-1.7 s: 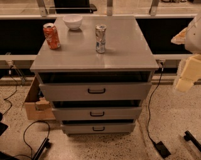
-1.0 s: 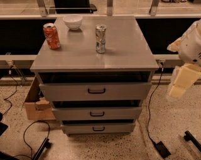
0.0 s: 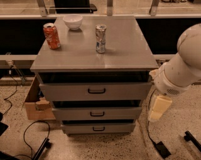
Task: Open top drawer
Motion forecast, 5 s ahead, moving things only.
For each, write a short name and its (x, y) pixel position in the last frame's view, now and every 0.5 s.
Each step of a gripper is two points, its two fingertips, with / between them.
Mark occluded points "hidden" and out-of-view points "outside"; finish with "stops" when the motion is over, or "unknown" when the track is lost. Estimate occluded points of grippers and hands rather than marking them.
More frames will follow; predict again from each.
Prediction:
gray top drawer: (96, 88) (96, 88) (96, 88) (96, 88) (96, 88) (96, 88) (96, 88) (96, 88) (96, 88) (96, 93) (95, 93)
robot gripper: (151, 120)/(150, 73) (146, 123)/(143, 78) (142, 125)/(136, 82) (139, 121)/(132, 82) (138, 116)/(130, 80) (137, 112)/(130, 78) (135, 111)/(129, 78) (132, 107)/(128, 81) (131, 99)/(130, 91) (132, 102)/(131, 95) (132, 100)/(131, 93)

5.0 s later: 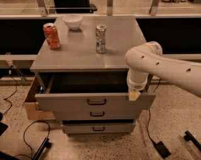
gray top drawer: (95, 93) (95, 93) (95, 92) (95, 92) (95, 92) (95, 94) (95, 95) (95, 96) stops
robot gripper: (132, 100)/(131, 93) (133, 104)/(130, 89) (134, 109)/(130, 85) (135, 114)/(130, 82) (129, 122)/(126, 92) (127, 118)/(126, 101) (126, 115)/(126, 105) (126, 113)/(126, 107) stops

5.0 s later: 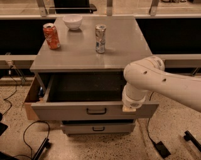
gray top drawer: (95, 97) (95, 99) (95, 100) (95, 101) (95, 103) (95, 106) (95, 111) (95, 113) stops
robot gripper: (126, 112)/(126, 106) (127, 122)/(125, 100) (129, 128)/(124, 95) (128, 133)/(123, 97) (122, 140)/(119, 108) (119, 143)/(117, 119) (119, 140)/(118, 130) (119, 146)/(118, 133) (118, 146)/(117, 135) (117, 146)/(116, 134) (123, 148)/(119, 125)

